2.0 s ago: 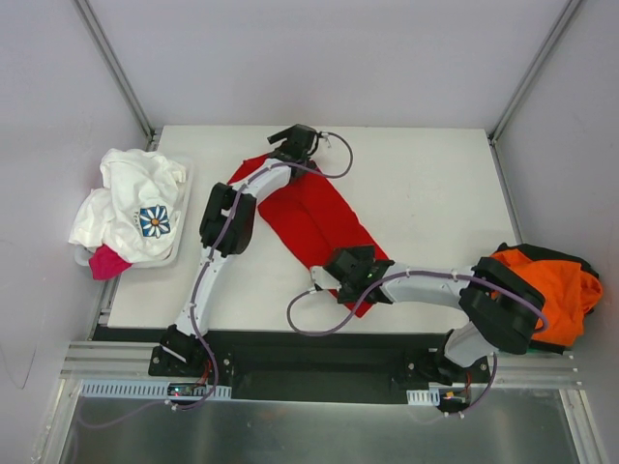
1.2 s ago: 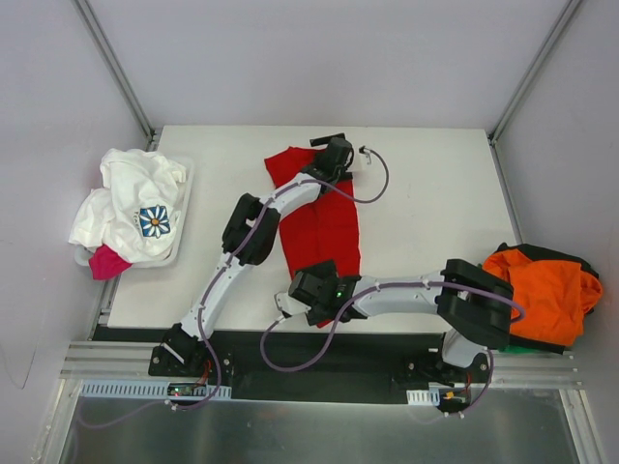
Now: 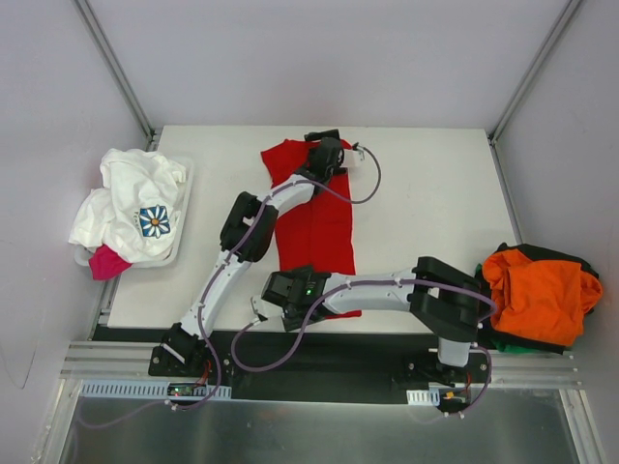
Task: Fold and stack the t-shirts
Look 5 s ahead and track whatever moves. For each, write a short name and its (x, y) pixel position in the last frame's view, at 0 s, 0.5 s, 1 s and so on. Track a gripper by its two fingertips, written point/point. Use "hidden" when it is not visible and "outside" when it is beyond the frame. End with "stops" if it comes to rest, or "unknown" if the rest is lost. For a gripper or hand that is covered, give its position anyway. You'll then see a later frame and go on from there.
robot's left gripper: (311, 136)/(317, 161) (310, 136)/(316, 162) (311, 123)/(319, 150) (268, 132)/(283, 160) (251, 175)/(267, 203) (247, 181)/(264, 208) (239, 183)/(256, 210) (233, 182)/(251, 208) (227, 180)/(245, 206) stops
robot's right gripper: (313, 306)/(305, 275) (307, 306)/(298, 275) (302, 292)/(294, 261) (337, 262)/(339, 229) (348, 290)/(349, 257) (342, 301)/(342, 267) (332, 306)/(330, 272) (315, 308)/(311, 274) (313, 324)/(305, 289) (320, 330)/(311, 296) (322, 331)/(313, 297)

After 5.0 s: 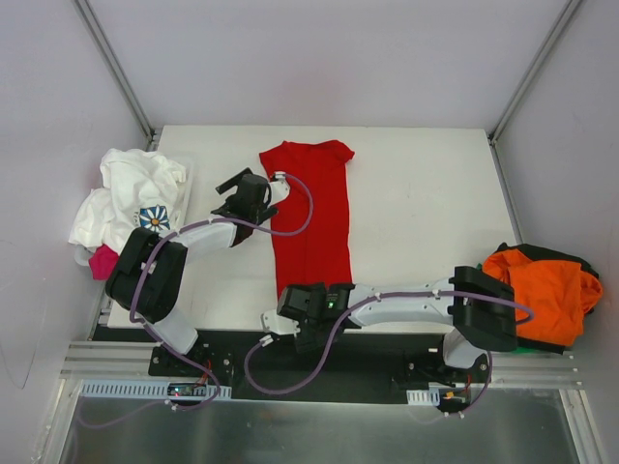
red t-shirt: (310, 229) (310, 229) (310, 229) (310, 229) (310, 231) (309, 240) (309, 243) (309, 237) (309, 226) (309, 221) (308, 220)
robot's right gripper: (322, 331)/(313, 297) (322, 328)/(313, 295) (322, 325)/(314, 293) (321, 323)/(314, 291) (314, 316)/(312, 305) (309, 315)/(309, 315) (314, 335)/(314, 335) (302, 297)/(302, 297) (310, 263)/(310, 263) (314, 252)/(314, 252) (308, 243)/(308, 243)

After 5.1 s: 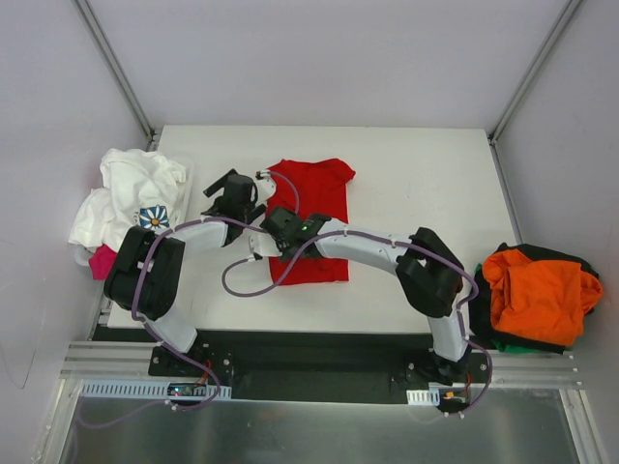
robot's left gripper: (215, 188)/(235, 211) (215, 187)/(236, 210) (215, 186)/(236, 209) (210, 183)/(232, 205) (212, 182)/(234, 203) (218, 185)/(241, 206) (213, 178)/(238, 197) (207, 174)/(234, 191) (204, 175)/(231, 192) (210, 182)/(237, 199) (240, 204)/(264, 224)
robot's right gripper: (307, 241)/(307, 241) (304, 239)/(304, 238) (309, 239)/(307, 221) (311, 224)/(308, 206) (322, 218)/(322, 192) (326, 271)/(326, 241) (323, 283)/(324, 252) (321, 286)/(320, 256) (320, 277)/(320, 263) (319, 269)/(319, 269) (319, 276)/(319, 276)

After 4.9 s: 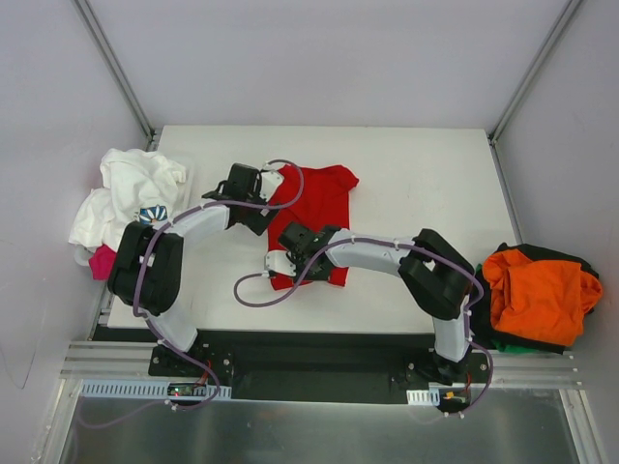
red t-shirt: (309, 223) (311, 227) (313, 230) (315, 228) (317, 228) (318, 227) (317, 225) (316, 221) (315, 217) (316, 209) (316, 200)
robot's left gripper: (238, 204)/(262, 224) (246, 204)/(270, 223) (254, 208)/(277, 226) (255, 208)/(278, 228) (254, 216)/(276, 238) (253, 218)/(275, 239) (245, 207)/(268, 229) (231, 188)/(256, 209) (220, 182)/(245, 202) (218, 183)/(243, 204) (213, 180)/(238, 199)
robot's right gripper: (319, 276)/(319, 276) (319, 280)/(319, 280) (320, 283)/(320, 283) (317, 268)/(317, 268) (318, 268)/(318, 268) (320, 255)/(320, 255) (324, 239)/(324, 239) (318, 223)/(318, 223) (323, 207)/(323, 207) (322, 198)/(322, 198) (322, 193)/(322, 193)

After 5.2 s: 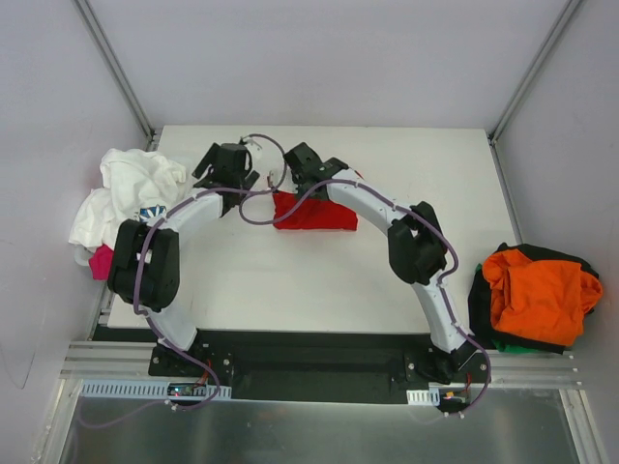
robot's left gripper: (202, 170)/(229, 188) (190, 166)/(217, 183) (190, 167)/(218, 184) (199, 174)/(227, 190) (217, 177)/(245, 194) (270, 157)/(294, 177) (278, 171)/(299, 191) (276, 172)/(298, 193) (277, 184)/(297, 204) stops
robot's right gripper: (325, 186)/(325, 186) (331, 187)/(333, 168) (333, 189)/(336, 166) (343, 205)/(354, 176) (353, 213)/(375, 191) (358, 193)/(381, 188) (358, 188)/(377, 191) (352, 186)/(368, 191) (343, 187)/(357, 195) (332, 195)/(343, 204) (326, 203)/(336, 211)

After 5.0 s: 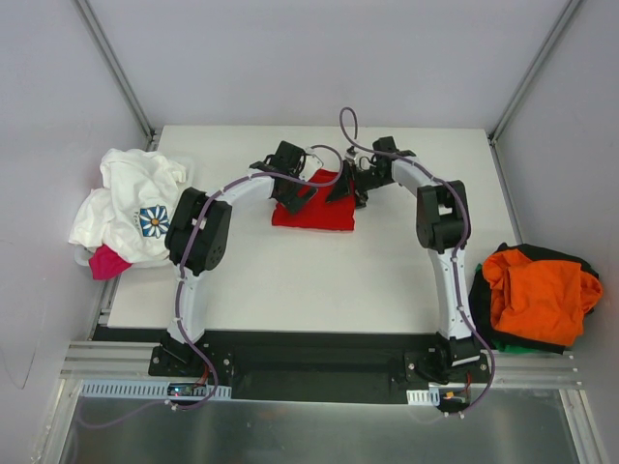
red t-shirt: (315, 201) (319, 204) (333, 209) (378, 224) (434, 233) (476, 237) (512, 246) (533, 270) (538, 277) (525, 266) (518, 263)
robot's left gripper: (275, 187)/(295, 208) (273, 188)/(294, 209) (273, 185)/(292, 207) (248, 179)/(268, 201) (244, 183)/(265, 206) (247, 188)/(269, 211) (247, 188)/(269, 211) (247, 188)/(269, 211) (251, 190)/(272, 213) stops
robot's right gripper: (327, 202)/(337, 210) (332, 215)/(332, 215) (351, 213)/(352, 213) (395, 228)/(396, 228) (448, 241)/(450, 241) (502, 257)/(504, 257) (547, 253)/(549, 253) (568, 292)/(570, 293) (576, 301)/(578, 302) (550, 275)/(557, 276) (559, 275)/(581, 277)

